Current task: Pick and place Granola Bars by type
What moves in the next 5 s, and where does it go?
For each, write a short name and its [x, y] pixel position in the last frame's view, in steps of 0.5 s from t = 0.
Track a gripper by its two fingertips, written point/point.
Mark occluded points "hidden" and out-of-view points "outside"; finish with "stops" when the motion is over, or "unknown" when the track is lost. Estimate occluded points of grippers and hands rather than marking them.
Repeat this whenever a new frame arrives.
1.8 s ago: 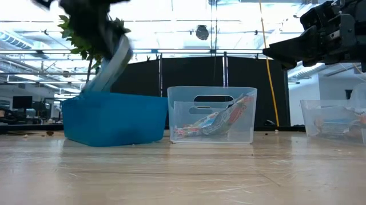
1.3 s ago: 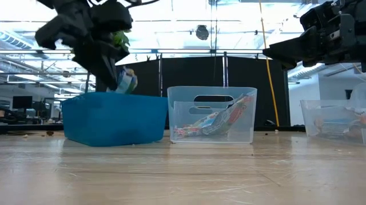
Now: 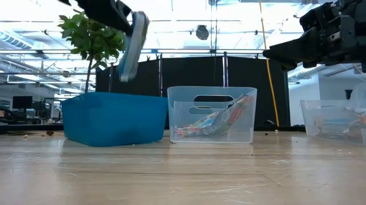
light blue granola bar: [133, 47] [126, 25] [122, 36] [118, 55] [115, 74] hidden hidden hidden hidden hidden hidden
robot's left gripper: [133, 35]/[133, 35] outside [109, 44]/[109, 44] [118, 57]/[118, 57] [120, 61]/[120, 61] [115, 105]/[115, 105] [118, 109]/[117, 110] [138, 87]/[134, 88] [141, 67]/[142, 66] [144, 85]/[140, 91] [137, 113]/[132, 119]

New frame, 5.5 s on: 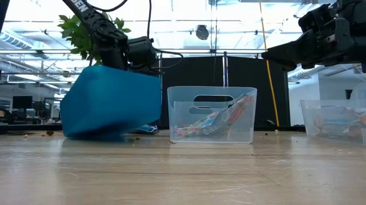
blue plastic bin: [110, 102] [103, 104] [102, 116] [102, 118] [102, 118] [93, 118] [85, 118] [82, 118] stops
green and dark blue granola bar: [138, 129] [138, 129] [138, 129] [138, 129] [138, 129] [141, 127] [143, 125] [147, 108] [143, 53] [124, 28] [107, 32]
robot's left gripper: [137, 124]/[132, 130] [135, 125]/[130, 131] [141, 115]/[135, 121] [136, 118]/[128, 123] [135, 119]/[130, 122] [132, 131]/[127, 135] [131, 129]/[128, 132] [134, 120]/[134, 120] [139, 62]/[139, 62] [115, 36]/[115, 35] [99, 58]/[98, 57]

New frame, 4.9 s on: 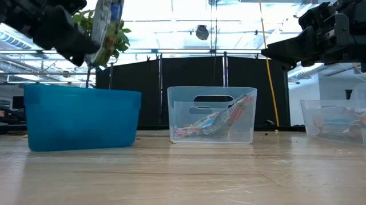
green and dark blue granola bar: [106, 29] [108, 46] [95, 54] [87, 64] [96, 76] hidden hidden hidden hidden hidden hidden
robot's left gripper: [100, 49]/[100, 49] [100, 70]/[100, 69] [97, 67]/[96, 66] [77, 85]/[76, 84] [84, 91]/[76, 85] [93, 80]/[86, 74] [89, 89]/[84, 85] [94, 87]/[90, 83] [95, 86]/[92, 84] [97, 82]/[94, 80] [97, 82]/[94, 79]
robot's right gripper: [266, 47]/[262, 51] [266, 48]/[262, 51] [266, 48]/[262, 51] [266, 48]/[262, 51] [266, 48]/[262, 52] [266, 49]/[262, 52] [275, 45]/[271, 48] [283, 50]/[279, 54] [281, 58]/[279, 61] stops

